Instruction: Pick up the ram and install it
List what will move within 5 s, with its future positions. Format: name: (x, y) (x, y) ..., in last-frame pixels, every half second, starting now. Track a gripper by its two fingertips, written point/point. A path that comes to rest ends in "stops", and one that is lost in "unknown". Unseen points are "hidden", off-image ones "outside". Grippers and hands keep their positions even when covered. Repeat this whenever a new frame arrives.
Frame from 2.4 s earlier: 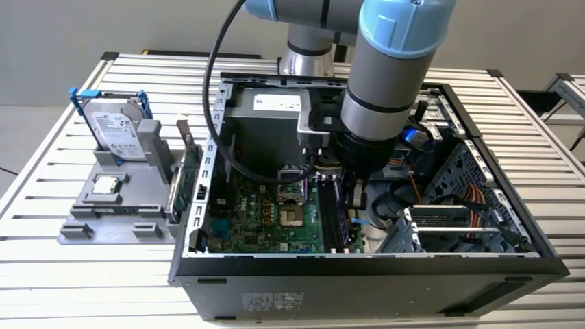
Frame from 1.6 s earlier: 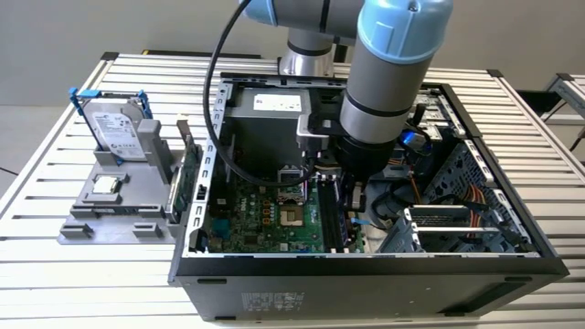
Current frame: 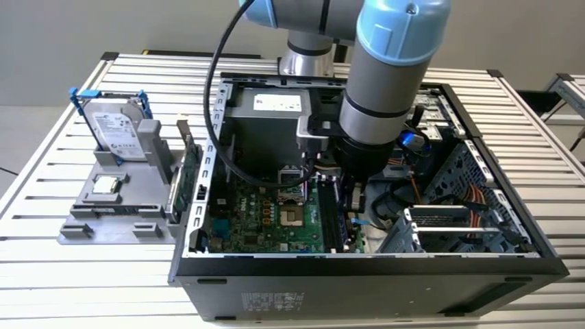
gripper: (343, 210)/(343, 210) (344, 207)/(344, 207) (346, 203)/(346, 203) (348, 198)/(348, 198) (349, 195)/(349, 195) (350, 193)/(350, 193) (350, 191)/(350, 191) stops

